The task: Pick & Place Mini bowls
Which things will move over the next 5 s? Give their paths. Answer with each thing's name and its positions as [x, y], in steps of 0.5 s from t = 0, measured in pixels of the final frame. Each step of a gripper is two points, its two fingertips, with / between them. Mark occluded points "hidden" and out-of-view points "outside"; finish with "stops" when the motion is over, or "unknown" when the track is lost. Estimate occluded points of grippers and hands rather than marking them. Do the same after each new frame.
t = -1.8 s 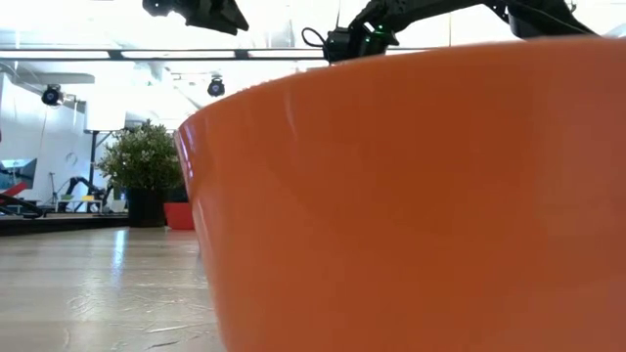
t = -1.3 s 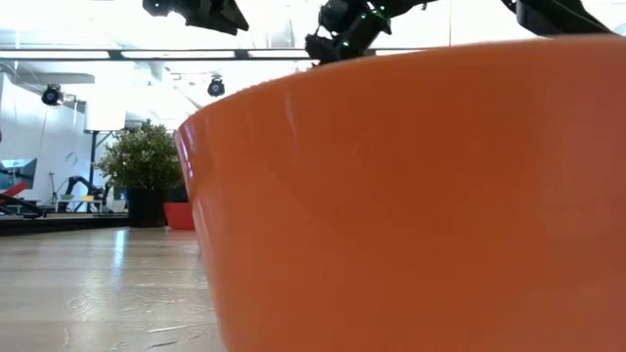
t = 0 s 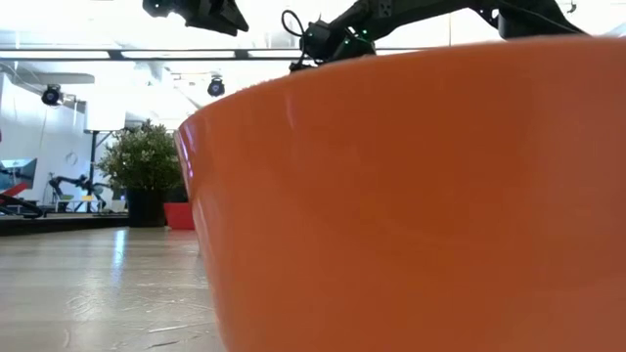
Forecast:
robot's left gripper: [236, 30]/[246, 26] [236, 30]/[246, 26] [236, 31]/[246, 27] [238, 32]/[248, 29] [233, 40]/[240, 33] [125, 53]/[115, 32] outside outside outside outside outside
robot's right gripper: [294, 144]/[297, 146] [304, 149]/[306, 150] [310, 119]/[312, 120] [344, 58]/[345, 59] [372, 6]/[372, 6] outside outside stops

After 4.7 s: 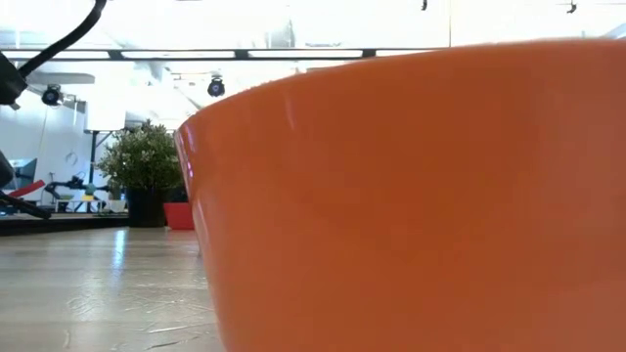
robot's left gripper: outside outside outside [202, 31]/[202, 31] [227, 72]/[227, 72] [226, 108]/[226, 108] [255, 127]/[255, 127] [252, 137]/[252, 137] [258, 139]/[258, 139] stops

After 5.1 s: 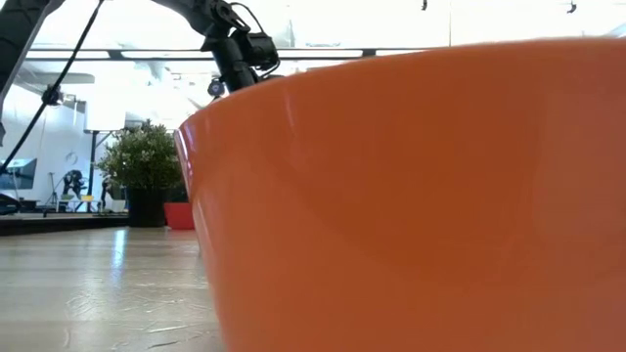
robot's left gripper: [258, 141]/[262, 139] [263, 130]/[267, 127] [260, 121]/[264, 118] [245, 87]/[248, 84] [218, 37]/[221, 35] [204, 13]/[206, 9] [194, 21]/[196, 17] [198, 16]/[199, 11] stops
robot's right gripper: outside outside outside outside outside outside [450, 36]/[450, 36] [459, 67]/[459, 67] [458, 86]/[458, 86] [452, 94]/[453, 95] [443, 92]/[448, 98]

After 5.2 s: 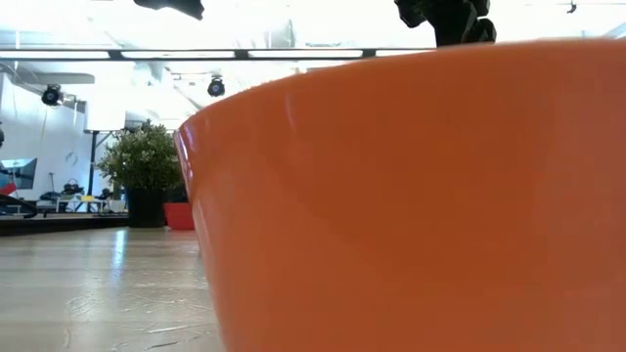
orange mini bowl: hidden hidden hidden hidden hidden hidden hidden hidden [360, 58] [347, 35] [344, 24]
robot's left gripper: [201, 15]/[202, 10] [201, 15]/[202, 10] [202, 16]/[203, 10] [207, 28]/[208, 23] [212, 23]/[213, 18] [212, 23]/[213, 18] [212, 23]/[213, 18] [212, 21]/[213, 15] [219, 26]/[219, 20] [232, 11]/[230, 6] [252, 3]/outside
robot's right gripper: [442, 91]/[448, 98] [439, 95]/[448, 103] [448, 148]/[458, 154] [462, 205]/[473, 210] [469, 225]/[480, 230] [462, 232]/[471, 236] [462, 232]/[462, 233] [423, 167]/[423, 167] [381, 81]/[381, 81] [368, 54]/[368, 54] [367, 46]/[367, 46]

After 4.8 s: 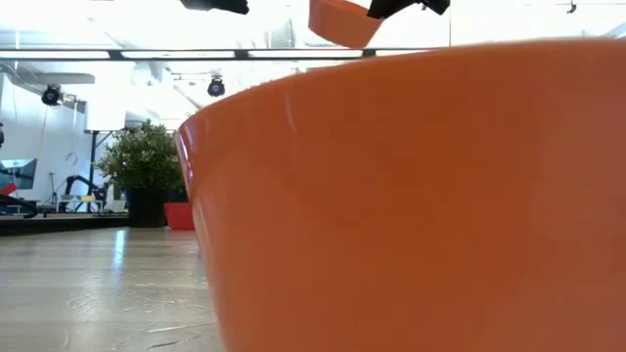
orange mini bowl: [343, 22] [345, 27] [345, 28] [333, 32] [320, 35] [314, 36] [314, 35] [312, 36] [309, 37] [304, 37] [293, 37]
robot's left gripper: [246, 7]/[245, 2] outside [255, 2]/outside outside [282, 17]/[288, 10] outside [279, 15]/[287, 10] [283, 25]/[290, 21] [284, 27]/[285, 27] [284, 28]/[284, 28] [273, 35]/[273, 35]
robot's right gripper: [366, 43]/[366, 43] [367, 46]/[367, 46] [367, 47]/[367, 47] [356, 52]/[356, 52] [337, 45]/[337, 45] [338, 45]/[338, 45] [338, 45]/[338, 45] [338, 45]/[338, 45] [337, 45]/[337, 45] [329, 43]/[334, 44] [334, 9]/[346, 18]

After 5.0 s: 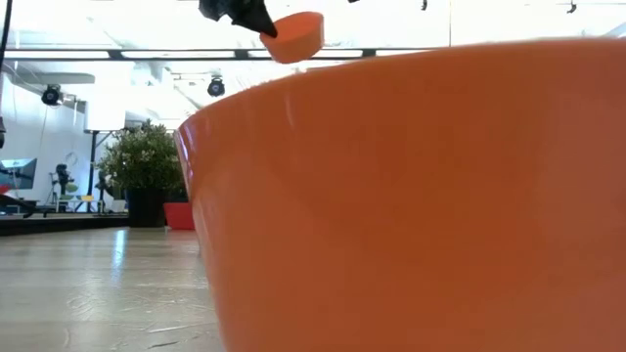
robot's left gripper: [273, 35]/[273, 35] [259, 71]/[259, 71] [270, 105]/[270, 105] [270, 118]/[270, 118] [269, 119]/[271, 118] [267, 118]/[272, 117] [271, 87]/[276, 85] [259, 17]/[260, 17] outside outside outside
robot's right gripper: [334, 9]/[346, 18] outside outside outside outside outside outside outside [455, 27]/[455, 27] [562, 72]/[562, 72] [620, 131]/[620, 132]

